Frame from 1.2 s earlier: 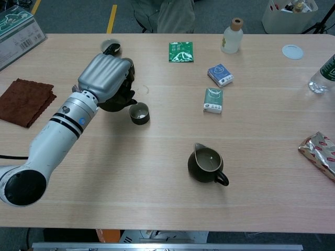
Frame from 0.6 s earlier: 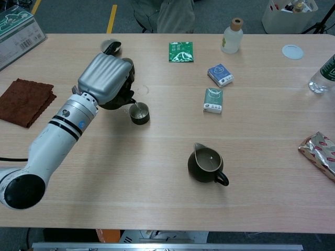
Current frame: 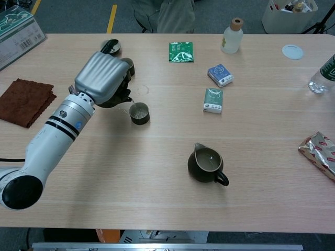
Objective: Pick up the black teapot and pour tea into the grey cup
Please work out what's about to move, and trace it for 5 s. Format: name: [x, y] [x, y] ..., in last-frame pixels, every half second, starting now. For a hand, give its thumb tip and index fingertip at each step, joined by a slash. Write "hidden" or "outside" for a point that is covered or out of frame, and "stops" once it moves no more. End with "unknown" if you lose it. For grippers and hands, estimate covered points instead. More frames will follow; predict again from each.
black teapot: [110, 89] [109, 89] [109, 91] [109, 94] [97, 92] [87, 97] [85, 99] [84, 100] [85, 101] stops
five-fingered robot hand: [121, 94]/[126, 84] [120, 93]/[125, 83] [119, 94]/[124, 84] [115, 94]/[121, 85] [100, 92]/[104, 82] [87, 95]/[90, 86] [83, 98]/[86, 89] [82, 99]/[84, 90] stops

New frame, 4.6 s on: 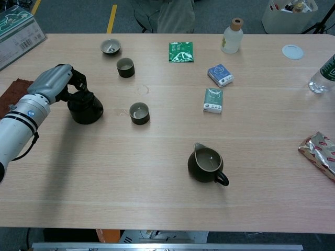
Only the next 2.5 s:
five-fingered robot hand: [81, 100]/[85, 92] [81, 101]/[86, 92] [81, 99]/[91, 75] [68, 87]/[74, 58] outside outside

